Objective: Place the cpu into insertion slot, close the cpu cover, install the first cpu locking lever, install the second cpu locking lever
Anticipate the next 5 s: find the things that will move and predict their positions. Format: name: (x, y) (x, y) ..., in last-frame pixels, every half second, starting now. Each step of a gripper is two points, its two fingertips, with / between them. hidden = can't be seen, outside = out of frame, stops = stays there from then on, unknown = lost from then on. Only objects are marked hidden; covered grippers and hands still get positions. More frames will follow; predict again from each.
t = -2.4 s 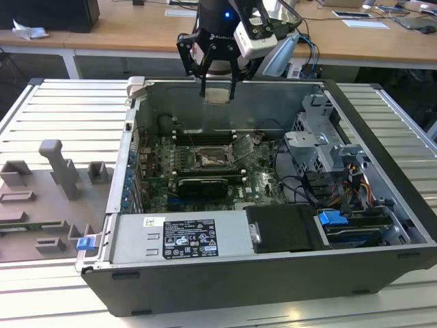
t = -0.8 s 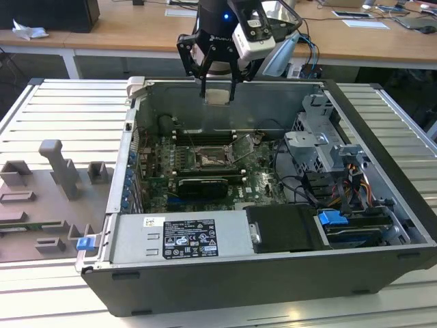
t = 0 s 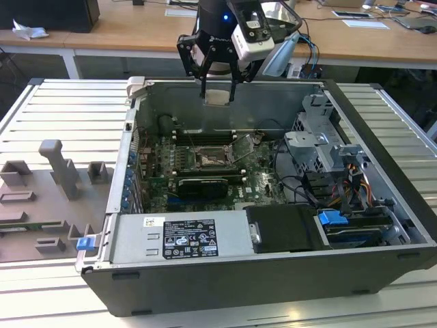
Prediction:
silver square CPU: (217, 98) (217, 98) (217, 98) (217, 99) (217, 99) (217, 100) (217, 101) (217, 104) (217, 106) stops
gripper: (229, 101)/(205, 99) (229, 102)/(205, 99) (229, 102)/(205, 99) (229, 102)/(206, 99) (229, 103)/(206, 100) (230, 103)/(206, 100) (230, 105)/(207, 100) (230, 109)/(207, 104) (230, 111)/(207, 106) stops

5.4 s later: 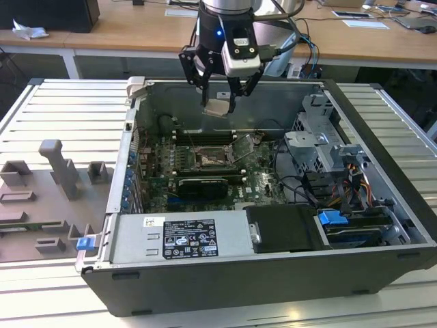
gripper: (230, 113)/(207, 107) (230, 113)/(208, 108) (230, 114)/(208, 108) (230, 116)/(209, 108) (230, 117)/(210, 108) (230, 118)/(211, 109) (230, 119)/(212, 109) (230, 119)/(212, 109) (230, 120)/(212, 110) (230, 122)/(213, 111) (229, 124)/(213, 113)

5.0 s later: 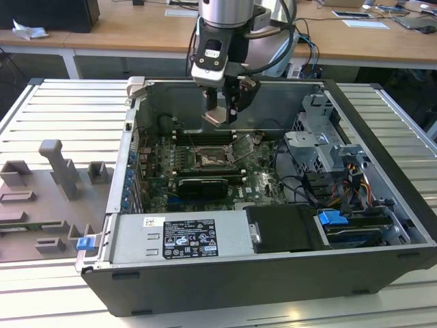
silver square CPU: (217, 116) (217, 117) (217, 118) (217, 118) (217, 119) (217, 121) (217, 123) (216, 124) (216, 127) (216, 129) (216, 131)
gripper: (229, 124)/(213, 113) (229, 125)/(213, 114) (229, 126)/(213, 114) (229, 127)/(213, 115) (229, 128)/(214, 116) (229, 129)/(214, 117) (228, 132)/(216, 119) (227, 134)/(217, 121) (227, 136)/(217, 122) (227, 139)/(217, 125) (226, 141)/(217, 127)

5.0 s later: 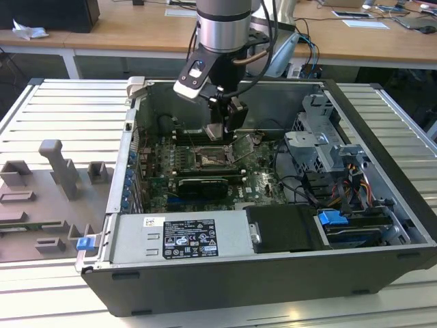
silver square CPU: (216, 131) (215, 134) (215, 136) (215, 139) (214, 141) (214, 143) (214, 146) (213, 147) (213, 148) stops
gripper: (226, 141)/(217, 127) (226, 143)/(217, 129) (226, 145)/(217, 131) (225, 148)/(217, 134) (223, 152)/(216, 138) (222, 154)/(216, 140) (221, 155)/(215, 142) (221, 157)/(216, 143) (219, 158)/(216, 144) (217, 159)/(214, 145) (216, 161)/(214, 147)

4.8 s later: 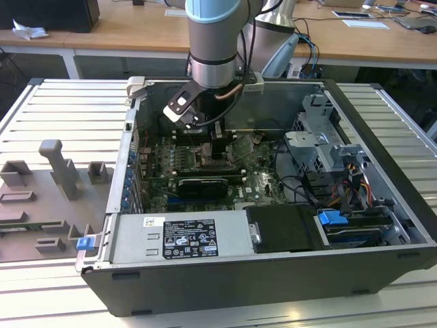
gripper: (217, 160)/(214, 146) (216, 161)/(214, 147) (215, 162)/(214, 149) (216, 164)/(214, 150) (216, 165)/(214, 151) (216, 165)/(214, 151) (216, 166)/(214, 150) (216, 165)/(214, 149) (216, 163)/(214, 149) (216, 158)/(215, 153) (215, 155)/(215, 155)

